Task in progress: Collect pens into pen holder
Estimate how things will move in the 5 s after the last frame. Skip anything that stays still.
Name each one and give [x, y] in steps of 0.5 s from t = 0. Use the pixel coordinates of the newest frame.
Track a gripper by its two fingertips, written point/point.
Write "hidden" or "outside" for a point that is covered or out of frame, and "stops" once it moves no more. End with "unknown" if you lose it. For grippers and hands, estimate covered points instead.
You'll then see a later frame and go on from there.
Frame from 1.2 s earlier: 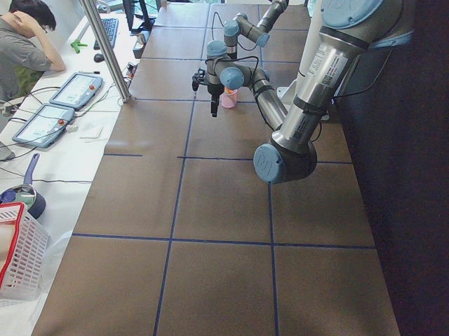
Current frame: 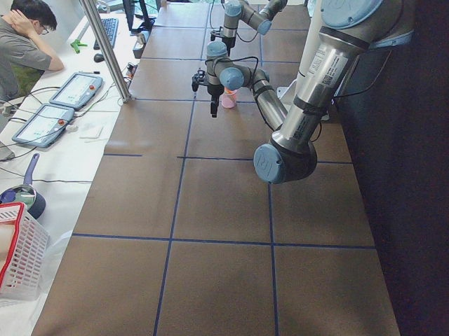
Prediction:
robot's left gripper: [215, 118]/[217, 105] [215, 120]/[217, 107] [215, 120]/[217, 107] [215, 120]/[217, 107] [215, 120]/[217, 107] [215, 120]/[217, 107] [215, 119]/[217, 107] [212, 120]/[215, 107] [199, 134]/[205, 121] [180, 173]/[191, 157] [185, 219]/[196, 198]
robot's right gripper: [224, 68]/[224, 67] [216, 63]/[216, 61] [219, 69]/[219, 68] [221, 75]/[221, 73] [220, 78]/[220, 76] [221, 80]/[223, 74] [221, 77]/[223, 69] [218, 67]/[219, 58] [210, 49]/[209, 41] [210, 24]/[207, 17] [225, 4]/outside

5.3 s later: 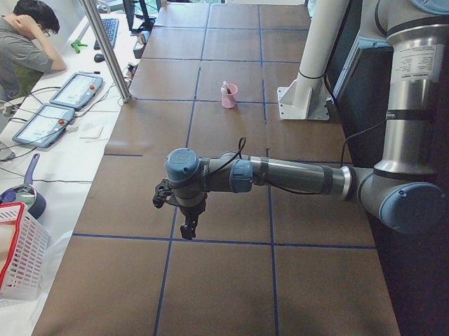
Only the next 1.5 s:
robot's left gripper: [193, 234]/[202, 210] [199, 242]/[207, 218] [196, 240]/[204, 215] [197, 239]/[205, 215]

